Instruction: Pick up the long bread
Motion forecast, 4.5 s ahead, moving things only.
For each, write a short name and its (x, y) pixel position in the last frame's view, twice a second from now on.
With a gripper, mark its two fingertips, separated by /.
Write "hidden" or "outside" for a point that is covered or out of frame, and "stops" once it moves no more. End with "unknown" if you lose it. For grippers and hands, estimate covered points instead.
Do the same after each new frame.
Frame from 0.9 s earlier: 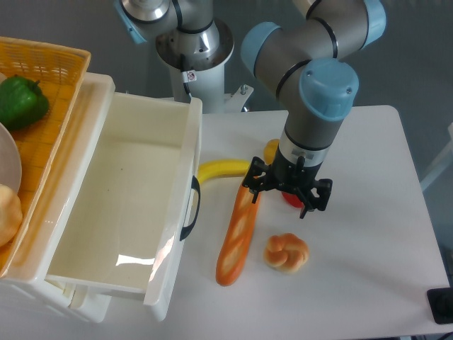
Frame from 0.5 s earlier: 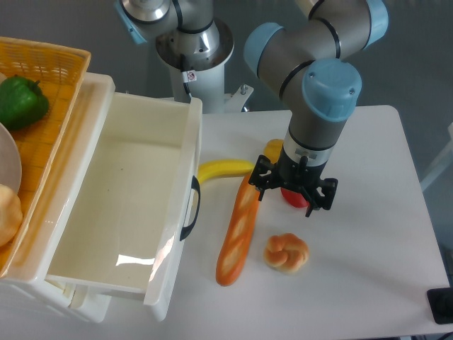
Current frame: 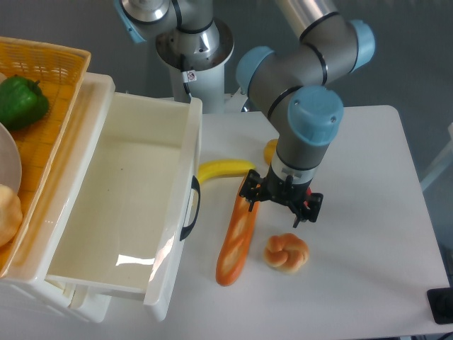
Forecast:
long baguette bread: (239, 230) (239, 230) (239, 230) (239, 230) (239, 230) (240, 230) (242, 230) (248, 228) (254, 226) (258, 225)
gripper: (294, 222)/(253, 207) (278, 237)/(241, 221) (267, 237)/(233, 221) (261, 235)/(227, 220) (259, 235)/(226, 220) (257, 235)/(225, 222) (251, 236)/(231, 229) (242, 236)/(242, 236) (249, 239)/(249, 239) (265, 221)/(265, 221)

